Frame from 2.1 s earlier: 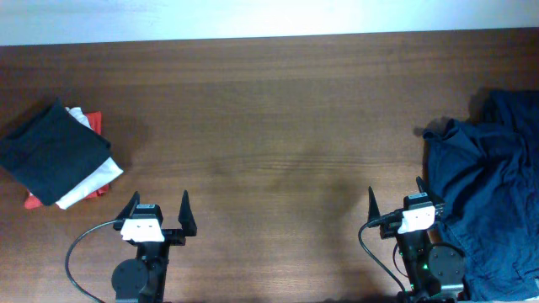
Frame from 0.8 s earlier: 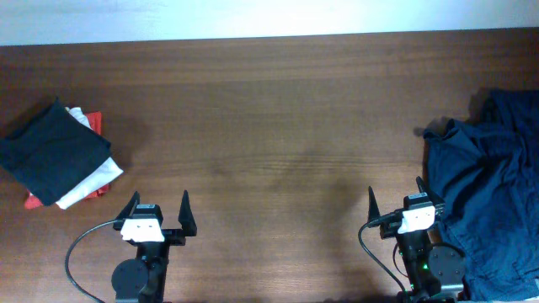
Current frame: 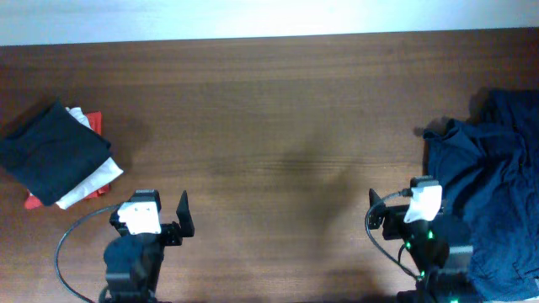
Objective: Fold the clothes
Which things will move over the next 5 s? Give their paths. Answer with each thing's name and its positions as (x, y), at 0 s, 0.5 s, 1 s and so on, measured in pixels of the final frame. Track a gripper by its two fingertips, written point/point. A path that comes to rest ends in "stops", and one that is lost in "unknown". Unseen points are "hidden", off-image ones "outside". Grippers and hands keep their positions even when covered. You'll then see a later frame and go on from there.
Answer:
navy blue shorts: (490, 206) (490, 203) (486, 190) (475, 171) (400, 141) (375, 130) (369, 130) (284, 128) (277, 131) (262, 134) (240, 135)
large black garment: (501, 177) (501, 177) (501, 177) (499, 176) (472, 170) (463, 168) stops
robot's left gripper: (140, 194)/(185, 193) (147, 180)/(191, 178) (148, 181)/(191, 179) (148, 178)/(191, 177) (148, 177)/(191, 175) (195, 169)/(230, 169) (286, 180)/(304, 178) (158, 99)/(180, 86) (224, 229)/(254, 210) (169, 209)/(169, 209) (156, 212)/(171, 198)
robot's right gripper: (371, 191)/(414, 186) (396, 163)/(438, 171) (426, 195)/(448, 205) (473, 110)/(473, 110) (308, 86)/(339, 80) (417, 127)/(463, 141) (426, 139)/(471, 156) (426, 139)/(471, 156) (426, 138)/(471, 155) (434, 141)/(458, 150) (396, 172)/(405, 175)

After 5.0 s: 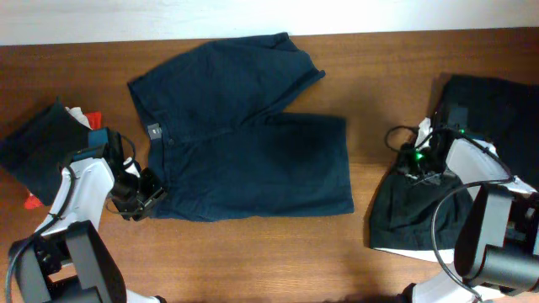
navy blue shorts: (240, 135) (240, 135) (240, 135) (240, 135) (240, 134) (244, 133) (267, 141) (280, 155) (280, 155) (285, 160) (290, 166)
large black garment: (463, 168) (479, 174) (490, 181) stops
robot's left gripper: (156, 211)/(170, 198) (153, 218)/(175, 198) (156, 232)/(176, 211) (168, 215)/(168, 214) (170, 211)/(170, 211) (174, 215)/(174, 215) (176, 198)/(176, 198) (180, 175)/(180, 175) (161, 176)/(176, 157) (178, 202)/(202, 185) (182, 190)/(208, 177)
robot's right gripper: (394, 168)/(404, 171) (456, 205)/(470, 219) (412, 176)/(435, 198) (363, 204)/(389, 222) (333, 212)/(345, 221) (359, 198)/(359, 198) (423, 137)/(423, 137) (363, 87)/(363, 87) (333, 77)/(354, 79) (346, 149)/(355, 149) (372, 168)/(379, 170)

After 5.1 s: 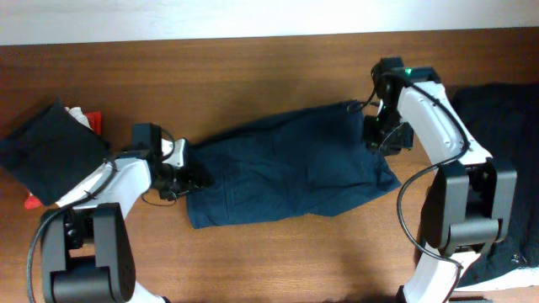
navy blue shorts: (291, 167) (274, 164) (264, 160) (265, 158) (282, 153) (301, 155) (312, 160) (313, 157) (314, 162) (312, 173) (306, 170)
robot's left gripper: (191, 189)/(213, 180) (190, 169)/(190, 169) (198, 139)/(198, 139) (216, 139)/(216, 139) (238, 127)/(238, 127) (289, 128)/(289, 128) (318, 129)/(332, 129) (269, 88)/(288, 89) (257, 140)/(274, 140) (247, 140)/(283, 141) (277, 145)/(298, 147)
robot's right gripper: (374, 154)/(381, 155) (348, 153)/(348, 153) (236, 202)/(236, 202) (272, 188)/(273, 187) (357, 172)/(358, 172) (347, 185)/(347, 185) (361, 196)/(361, 196) (363, 154)/(363, 154) (346, 190)/(353, 190) (368, 137)/(383, 137) (368, 141)/(383, 140)

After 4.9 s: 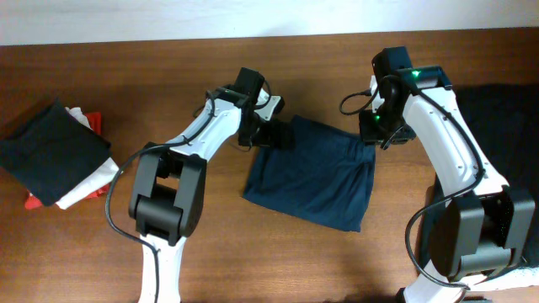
navy blue shorts: (312, 173) (280, 158) (199, 155) (118, 152) (54, 149) stops
robot's left gripper: (266, 143)/(297, 145) (256, 135)/(256, 135) (58, 81)/(58, 81) (0, 110)/(1, 110) outside/(10, 112) (174, 131)/(207, 125) (168, 169)/(205, 170) (141, 191)/(190, 195) stops
robot's right gripper: (368, 140)/(383, 140) (368, 141)/(383, 140) (368, 142)/(383, 142) (369, 144)/(384, 144) (365, 145)/(387, 144) (349, 150)/(386, 157) (371, 178)/(410, 183) (378, 180)/(419, 184) (381, 167)/(425, 165) (370, 184)/(415, 175) (369, 187)/(414, 179)

